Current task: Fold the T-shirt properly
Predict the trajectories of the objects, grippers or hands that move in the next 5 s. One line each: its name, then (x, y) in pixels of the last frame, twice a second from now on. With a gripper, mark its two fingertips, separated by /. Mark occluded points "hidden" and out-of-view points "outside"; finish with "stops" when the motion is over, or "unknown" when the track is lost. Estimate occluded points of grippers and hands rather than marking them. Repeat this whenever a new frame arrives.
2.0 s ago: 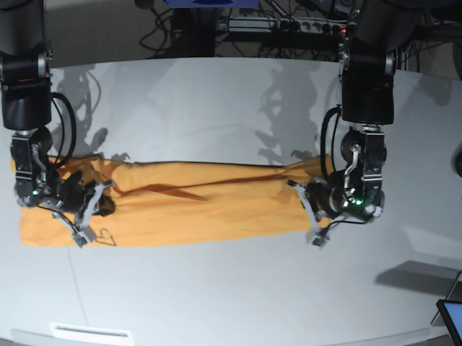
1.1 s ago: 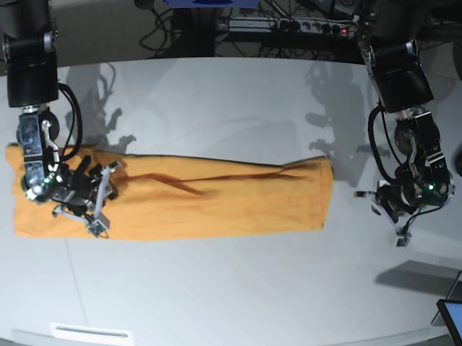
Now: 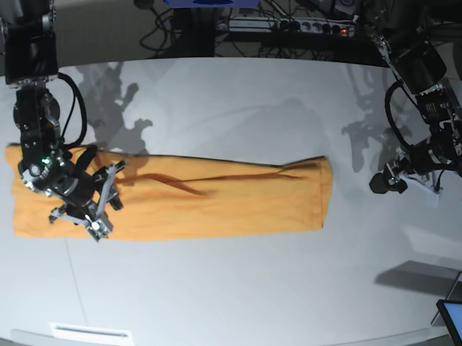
orange T-shirt: (164, 196) (164, 196) (164, 196) (164, 196) (166, 196) (173, 195) (198, 198) (208, 199) (209, 199) (214, 206) (203, 206)
robot's left gripper: (381, 180)/(369, 188) (353, 184)/(339, 191) (340, 195)/(327, 204) (321, 202)/(307, 209) (308, 205)/(296, 211) (309, 200)/(308, 201) (348, 201)/(346, 201) (350, 210)/(348, 210) (354, 212)/(353, 212) (361, 235)/(359, 236) (318, 235)/(316, 235)
robot's right gripper: (117, 208)/(104, 216) (116, 204)/(103, 213) (109, 204)/(96, 212) (110, 205)/(97, 213) (110, 205)/(96, 213) (110, 205)/(96, 213) (110, 205)/(97, 213) (134, 203)/(134, 203) (122, 185)/(122, 186) (125, 184)/(124, 185) (134, 181)/(134, 181)

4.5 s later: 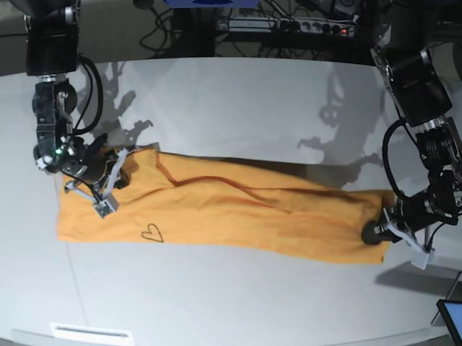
orange T-shirt: (214, 206) (203, 206) (191, 205) (180, 204) (170, 204) (164, 203) (161, 202) (159, 202) (158, 202) stops
robot's left gripper: (361, 235)/(359, 236) (318, 235)/(316, 235) (305, 248)/(303, 248) (266, 257)/(264, 257) (209, 244)/(207, 244) (195, 222)/(193, 221) (185, 215)/(183, 215) (185, 226)/(183, 225) (165, 211)/(163, 210) (166, 222)/(163, 221) (179, 233)/(148, 222)
robot's right gripper: (125, 184)/(124, 185) (134, 181)/(134, 181) stops

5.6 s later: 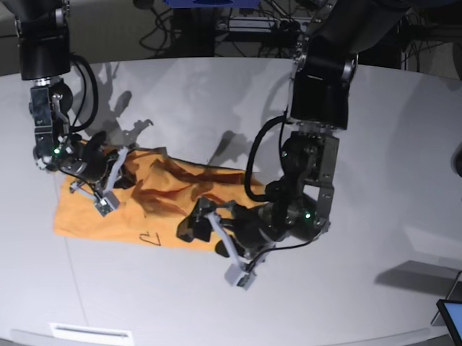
orange T-shirt: (154, 200) (149, 197) (149, 197) (149, 197) (149, 197) (152, 197) (164, 197) (176, 197) (200, 202) (212, 203) (212, 203)
robot's left gripper: (214, 244)/(181, 228) (223, 234)/(192, 219) (231, 237)/(206, 225) (221, 239)/(215, 236) (222, 239)/(216, 237) (216, 210)/(210, 207) (232, 205)/(226, 202) (250, 200)/(244, 197) (285, 205)/(279, 203) (301, 237)/(294, 235) (336, 225)/(320, 223)
robot's right gripper: (128, 181)/(127, 181) (125, 179)/(122, 181) (139, 207)/(124, 216) (145, 213)/(144, 214) (155, 216)/(155, 216) (160, 184)/(160, 184) (161, 175)/(161, 175) (175, 173)/(175, 173) (195, 174)/(195, 175) (158, 196)/(158, 197) (161, 197)/(160, 198)

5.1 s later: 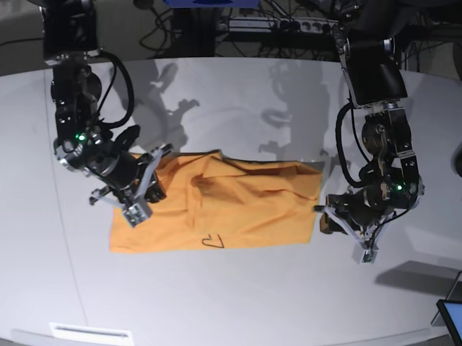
orange T-shirt: (212, 203) (212, 203) (212, 203) (212, 203) (212, 203) (212, 203) (189, 200) (176, 203) (167, 206) (172, 206) (177, 206)
robot's left gripper: (335, 225)/(318, 223) (331, 221)/(315, 219) (332, 222)/(315, 220) (332, 221)/(315, 220) (336, 221)/(319, 219) (336, 221)/(319, 219) (336, 221)/(319, 219) (339, 222)/(322, 220) (339, 220)/(322, 219) (340, 218)/(324, 216) (344, 216)/(327, 214)
robot's right gripper: (157, 197)/(150, 201) (108, 199)/(91, 200) (117, 199)/(98, 198) (142, 200)/(122, 201) (155, 201)/(135, 203) (148, 203)/(147, 203) (119, 197)/(118, 197) (89, 214)/(88, 214) (104, 223)/(102, 223) (127, 208)/(125, 208) (122, 216)/(120, 216)

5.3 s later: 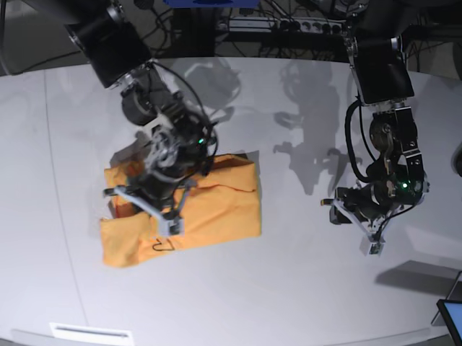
orange T-shirt: (180, 206) (197, 199) (214, 192) (225, 186) (230, 182) stops
robot's left gripper: (347, 216)/(330, 214) (351, 217)/(334, 216) (352, 218)/(335, 215) (372, 213)/(356, 212) (375, 210)/(359, 209) (379, 212)/(363, 211) (421, 184)/(406, 186) (425, 162)/(415, 162) (410, 161)/(400, 161) (411, 161)/(401, 161) (411, 157)/(400, 156)
robot's right gripper: (139, 216)/(137, 216) (177, 207)/(175, 207) (207, 187)/(205, 188) (219, 176)/(217, 177) (246, 156)/(229, 167) (267, 178)/(230, 198) (182, 210)/(173, 213) (184, 199)/(183, 200) (191, 192)/(190, 193) (206, 183)/(206, 183) (224, 193)/(224, 194)

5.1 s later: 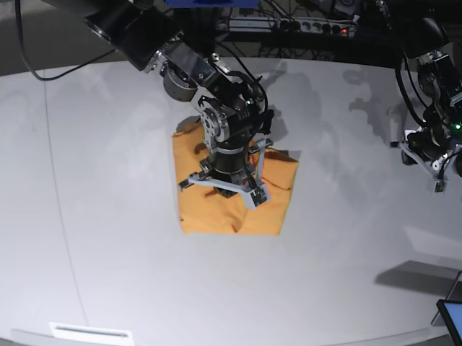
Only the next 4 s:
robot's right gripper: (223, 194)/(223, 195) (242, 186)/(242, 186) (251, 205)/(250, 205) (279, 177)/(279, 177) (272, 185)/(271, 186) (251, 206)/(251, 206) (225, 216)/(225, 216) (251, 207)/(250, 207) (236, 209)/(235, 209)

